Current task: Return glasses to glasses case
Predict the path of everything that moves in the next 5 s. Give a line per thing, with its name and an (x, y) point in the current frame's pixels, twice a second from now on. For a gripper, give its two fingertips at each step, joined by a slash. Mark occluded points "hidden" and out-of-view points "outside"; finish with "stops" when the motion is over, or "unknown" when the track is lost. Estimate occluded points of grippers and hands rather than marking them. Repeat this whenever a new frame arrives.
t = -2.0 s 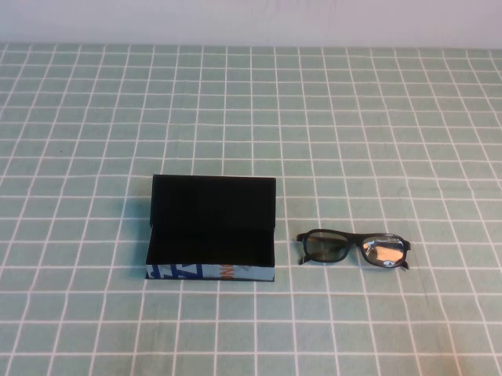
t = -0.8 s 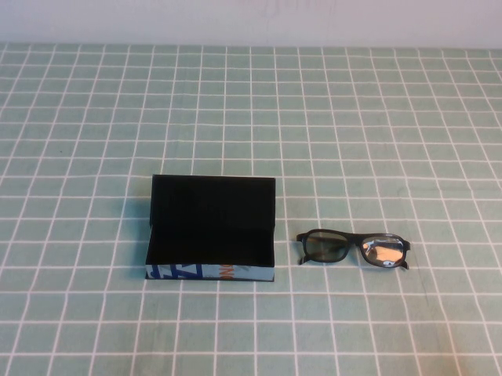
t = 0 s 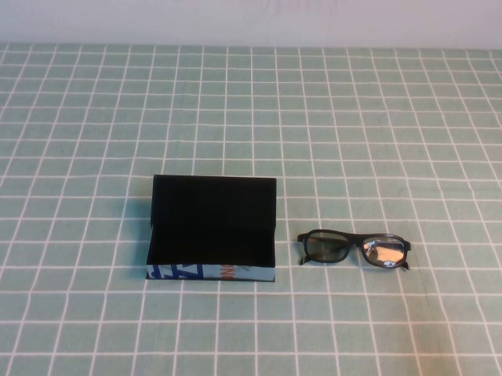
black sunglasses: (354, 248) (354, 248) (354, 248) (354, 248) (354, 248) (354, 248) (354, 248) (357, 248) (323, 190) (229, 213) (214, 240)
robot's right gripper: outside outside outside outside outside (389, 176)/(389, 176) (351, 245)/(360, 222) (348, 254)/(351, 244) (319, 188)/(320, 185) (217, 201)/(217, 198) (211, 239)/(212, 237)

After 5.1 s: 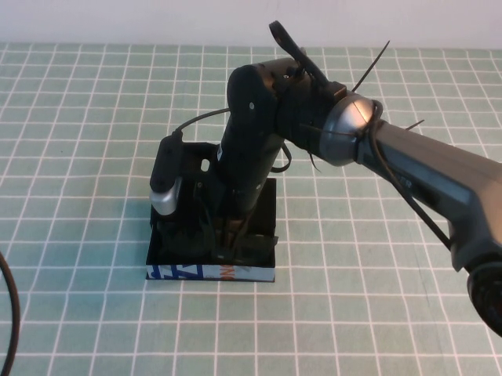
robot's left gripper: outside outside outside (132, 252)/(132, 252) (159, 283)/(159, 283) (171, 299)/(171, 299) (164, 229)/(164, 229) (61, 217)/(61, 217) (136, 239)/(136, 239) (194, 294)/(194, 294) (160, 367)/(160, 367)
robot's right gripper: (212, 239)/(212, 237) (210, 243)/(212, 231) (200, 190)/(200, 189) (247, 114)/(247, 114) (262, 137)/(263, 137) (257, 154)/(257, 154) (257, 155)/(257, 155) (249, 148)/(249, 148) stops

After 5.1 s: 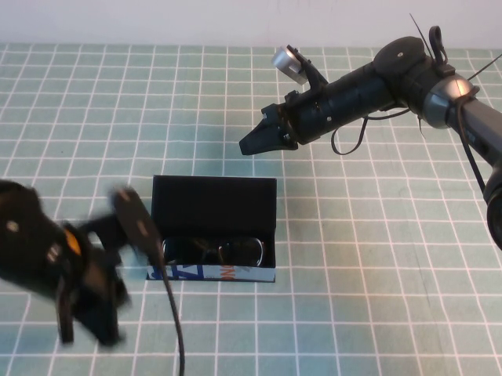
robot's left gripper: (128, 310)/(128, 310) (108, 193)/(108, 193) (127, 202)/(127, 202) (180, 237)/(180, 237) (134, 266)/(134, 266) (206, 187)/(206, 187) (154, 206)/(154, 207) (186, 259)/(186, 259) (182, 289)/(182, 289) (193, 289)/(193, 289) (190, 281)/(190, 281)
robot's right gripper: (245, 148)/(246, 148) (245, 148)/(246, 148) (245, 148)/(246, 148) (245, 148)/(245, 148) (246, 149)/(246, 149) (246, 148)/(246, 148) (246, 148)/(246, 148) (246, 148)/(246, 148) (246, 148)/(246, 148) (257, 164)/(257, 164) (238, 179)/(238, 179)

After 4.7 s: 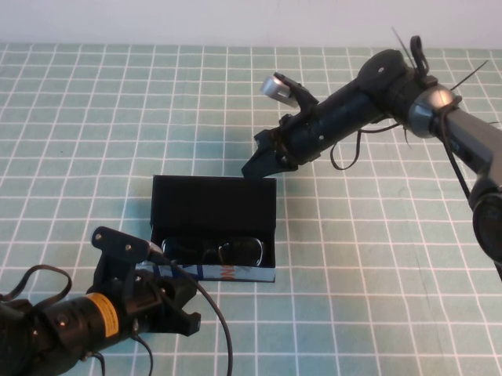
black and blue glasses case: (212, 228) (215, 225) (216, 224) (216, 224) (215, 227) (212, 243) stops
robot's left gripper: (193, 287)/(193, 287) (192, 278)/(192, 278) (193, 277)/(193, 277) (193, 278)/(193, 278) (194, 278)/(194, 278) (194, 278)/(194, 278) (220, 296)/(221, 296) (247, 267)/(248, 267) outside (9, 170)/(10, 170) outside
robot's right gripper: (248, 174)/(248, 174) (229, 181)/(230, 181) (215, 167)/(215, 167) (241, 169)/(241, 169) (231, 175)/(231, 175) (203, 230)/(203, 230) (202, 215)/(202, 215) (183, 58)/(183, 57) outside outside outside

